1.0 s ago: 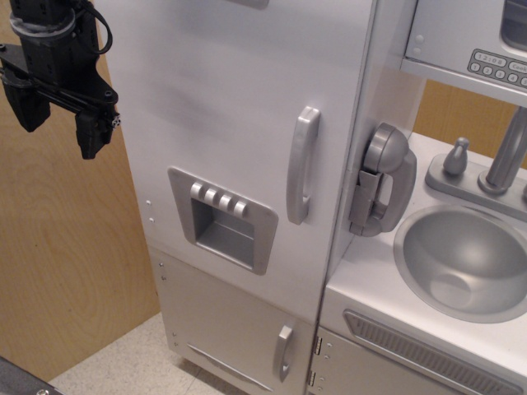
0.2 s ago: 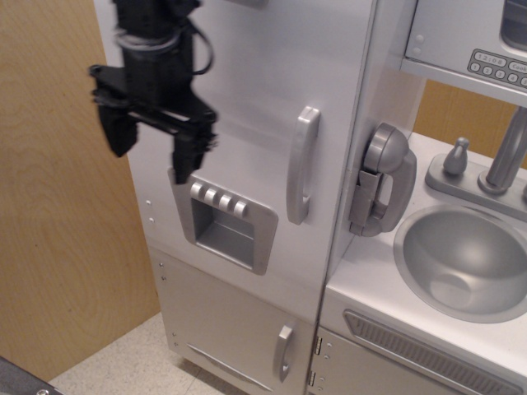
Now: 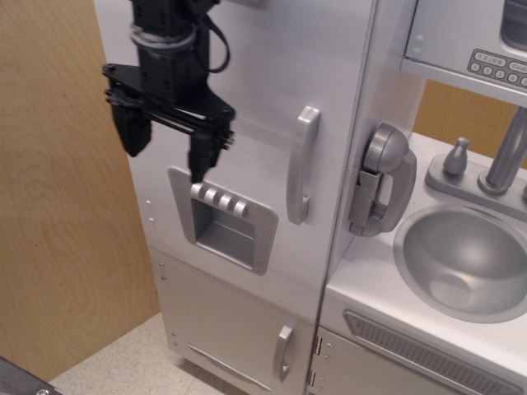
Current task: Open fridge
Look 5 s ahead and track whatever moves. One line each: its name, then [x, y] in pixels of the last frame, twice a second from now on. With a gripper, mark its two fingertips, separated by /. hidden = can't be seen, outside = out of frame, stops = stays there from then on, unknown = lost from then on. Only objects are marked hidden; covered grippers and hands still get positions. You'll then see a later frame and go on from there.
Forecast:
silver upper fridge door: [236, 137] [236, 137] [236, 137] [236, 137] [231, 141] [217, 148] [202, 156] [196, 159] [196, 159] [185, 163] [129, 185]
black robot gripper: [133, 156]/[196, 183] [229, 167]/[294, 195] [265, 163]/[329, 188] [280, 162]/[319, 177] [277, 170]/[299, 180] [242, 214]/[284, 237] [208, 257]/[269, 294] [248, 258]/[316, 299] [337, 231]/[404, 270] [263, 221]/[326, 258] [183, 241]/[243, 282]

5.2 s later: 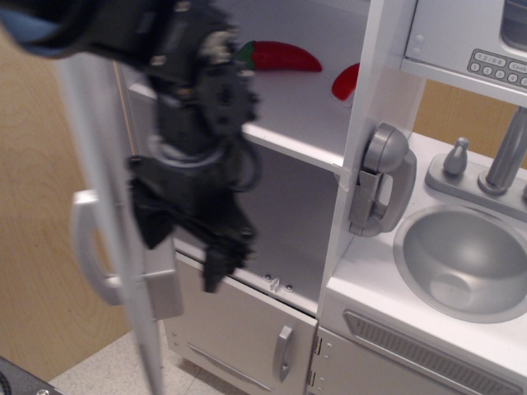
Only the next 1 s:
silver upper fridge door: [107, 193] [63, 189] [63, 180]
black robot gripper: [151, 249]/[209, 291] [84, 208]/[140, 239] [104, 152]/[155, 178]

